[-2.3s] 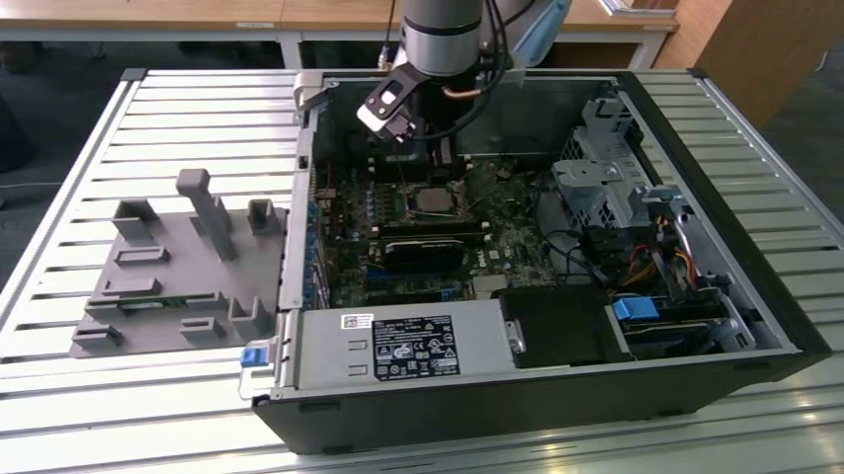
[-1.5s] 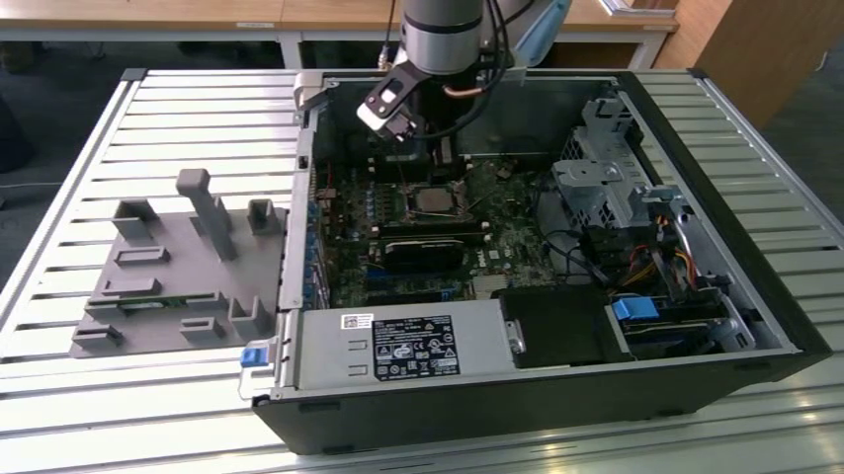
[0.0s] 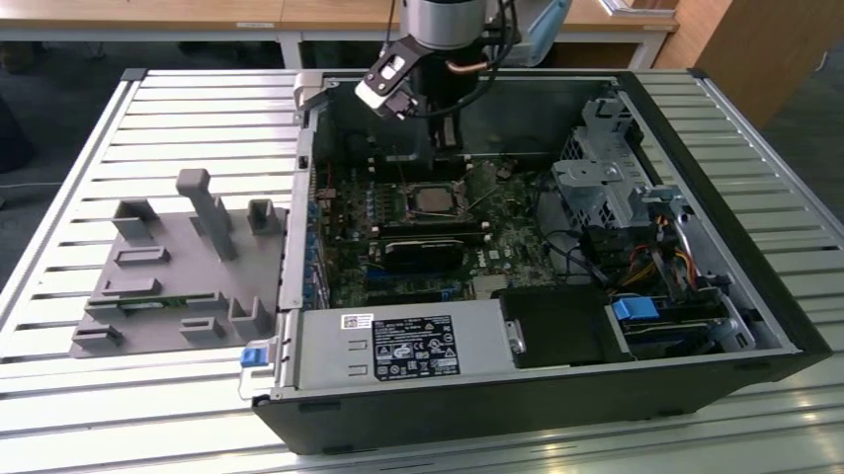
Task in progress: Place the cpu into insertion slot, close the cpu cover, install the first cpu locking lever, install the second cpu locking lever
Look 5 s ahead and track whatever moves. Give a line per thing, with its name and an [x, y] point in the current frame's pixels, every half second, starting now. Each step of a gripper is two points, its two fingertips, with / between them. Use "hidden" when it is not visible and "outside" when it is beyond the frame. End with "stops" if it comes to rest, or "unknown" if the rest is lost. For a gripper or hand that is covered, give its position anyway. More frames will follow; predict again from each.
gripper: [444, 188]/[444, 188] [445, 180]/[445, 180] [446, 179]/[446, 178] [451, 178]/[451, 178] [454, 177]/[454, 177] [454, 174]/[454, 174] [455, 174]/[455, 173] [458, 174]/[458, 173] [462, 173]/[462, 173] [467, 173]/[467, 172] [478, 172]/[477, 171]

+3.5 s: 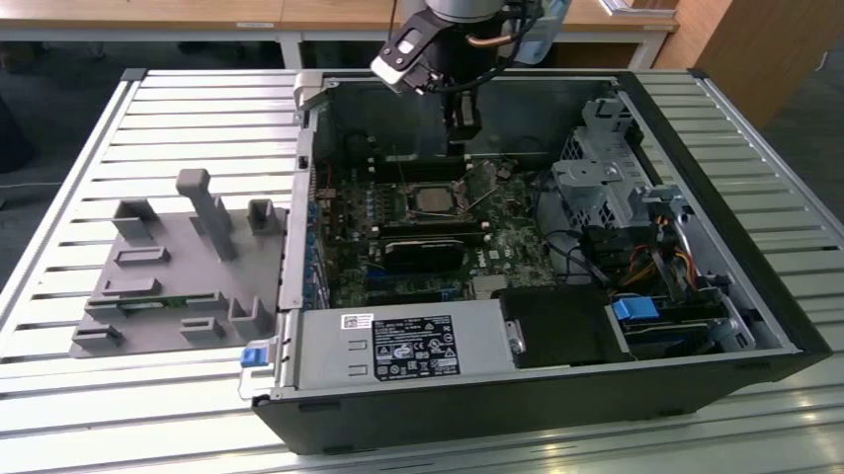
gripper: [458, 174]/[458, 173] [462, 173]/[462, 173] [467, 173]/[467, 172] [478, 172]/[477, 171] [483, 174]/[483, 174] [486, 177]/[486, 177] [492, 177]/[492, 177] [495, 179]/[495, 179] [499, 180]/[498, 180] [503, 180]/[503, 180] [507, 181]/[507, 180]

